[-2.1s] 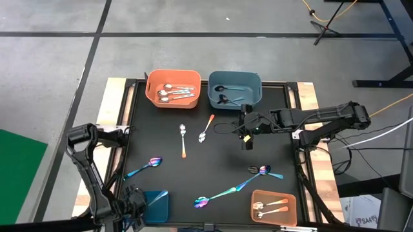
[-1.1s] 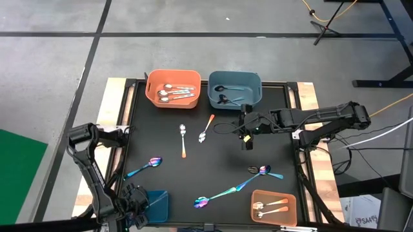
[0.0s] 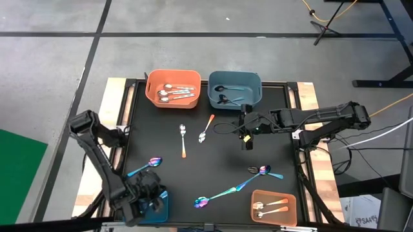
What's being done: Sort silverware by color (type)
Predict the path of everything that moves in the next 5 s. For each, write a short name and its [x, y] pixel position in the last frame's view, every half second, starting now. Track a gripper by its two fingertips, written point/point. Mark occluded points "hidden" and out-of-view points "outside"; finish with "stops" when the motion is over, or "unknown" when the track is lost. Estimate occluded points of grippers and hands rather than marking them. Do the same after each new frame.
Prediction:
iridescent spoon: [145, 167] [145, 167] [145, 167] [145, 167] hidden hidden hidden hidden hidden hidden [171, 152]
robot's left gripper: [166, 187]/[167, 188] [168, 178]/[169, 179] [168, 177]/[169, 178] [162, 173]/[165, 176] [147, 165]/[150, 169] [145, 165]/[148, 170] [144, 163]/[147, 167] [146, 164]/[147, 164] [150, 163]/[150, 163] [165, 159]/[166, 159] [178, 147]/[179, 147]

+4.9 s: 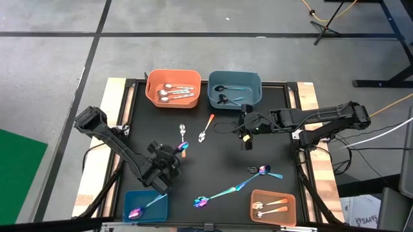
iridescent spoon: [170, 154] [174, 143] [177, 137] [194, 142] [216, 133] [222, 122] [221, 113] [224, 113] [226, 113] [224, 114] [221, 116]
robot's left gripper: [176, 151]/[176, 151] [182, 135]/[182, 136] [184, 129]/[184, 129] [201, 137]/[202, 138] [228, 130]/[228, 131] [232, 118]/[232, 118] [228, 113]/[228, 114] [224, 111]/[224, 111] [223, 114]/[223, 115] [218, 113]/[218, 114] [216, 120]/[216, 121]
robot's right gripper: [230, 131]/[231, 125] [223, 131]/[223, 125] [220, 137]/[219, 130] [226, 136]/[226, 129] [239, 133]/[239, 127] [240, 129]/[241, 122] [241, 127]/[242, 121] [234, 126]/[234, 120] [236, 120]/[235, 114] [227, 122]/[227, 115] [231, 122]/[230, 115]

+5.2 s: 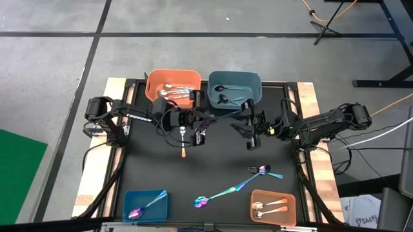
iridescent spoon: [220, 117] [220, 117] [219, 125] [218, 129] [220, 127] [223, 125] [226, 123] [231, 117] [234, 114] [233, 121] [220, 129]
robot's left gripper: [216, 121]/[216, 122] [216, 121]/[216, 122] [214, 127]/[214, 128] [217, 130]/[217, 131] [219, 128]/[219, 129] [221, 129]/[221, 129] [223, 124]/[223, 126] [232, 122]/[231, 127] [227, 133]/[227, 137] [208, 153]/[207, 156] [213, 139]/[213, 143]
robot's right gripper: [232, 123]/[231, 116] [222, 123]/[223, 116] [238, 127]/[236, 120] [242, 128]/[239, 121] [240, 129]/[237, 122] [238, 126]/[237, 124] [238, 125]/[238, 125] [245, 119]/[245, 119] [254, 117]/[254, 117] [251, 120]/[251, 120] [239, 127]/[239, 127]

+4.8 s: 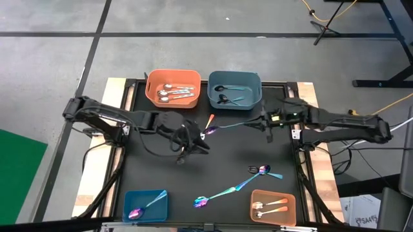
iridescent spoon: [224, 127] [214, 131] [207, 135] [206, 136] [205, 137] [205, 137] [205, 138] [204, 138] [203, 138] [203, 139] [199, 144]
robot's left gripper: [210, 150]/[209, 154] [215, 129]/[215, 133] [211, 131]/[212, 134] [211, 135]/[211, 138] [210, 134]/[210, 138] [211, 134]/[211, 137] [211, 132]/[212, 135] [211, 134]/[211, 137] [211, 135]/[211, 135] [211, 135]/[211, 135] [208, 143]/[208, 143]
robot's right gripper: [245, 124]/[245, 124] [230, 127]/[230, 127] [219, 130]/[219, 130] [218, 130]/[218, 130] [218, 130]/[218, 130] [218, 130]/[218, 130] [218, 130]/[218, 130] [217, 130]/[217, 130] [217, 130]/[217, 130] [217, 130]/[217, 130] [218, 133]/[217, 128]

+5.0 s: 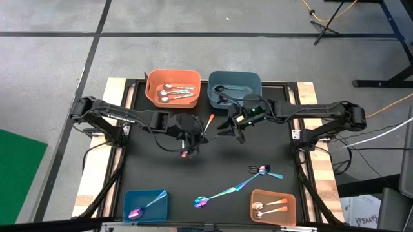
iridescent spoon: [199, 144] [181, 179] [159, 197] [151, 203] [148, 204] stops
robot's left gripper: [208, 143]/[208, 143] [192, 176]/[192, 176] [168, 193]/[168, 193] [164, 197]/[164, 197] [159, 202]/[159, 202] [154, 201]/[154, 201] [154, 199]/[154, 202] [154, 199]/[154, 202] [156, 199]/[156, 203] [173, 167]/[174, 170] [185, 147]/[185, 150]

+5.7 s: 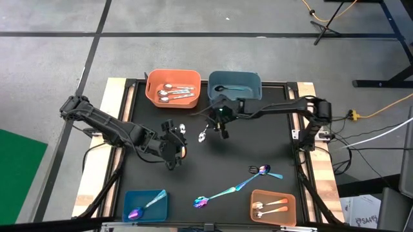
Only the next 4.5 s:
small silver spoon with orange handle: [206, 129] [206, 129] [206, 129] [206, 129] [206, 129] [205, 128] [206, 131] [210, 135] [215, 139] hidden
robot's right gripper: [206, 128]/[205, 123] [207, 130]/[205, 125] [207, 131]/[205, 126] [207, 131]/[205, 126] [207, 131]/[206, 127] [206, 128]/[206, 128] [207, 129]/[207, 129] [212, 137]/[212, 136] [228, 141]/[228, 141] [252, 167]/[252, 167]

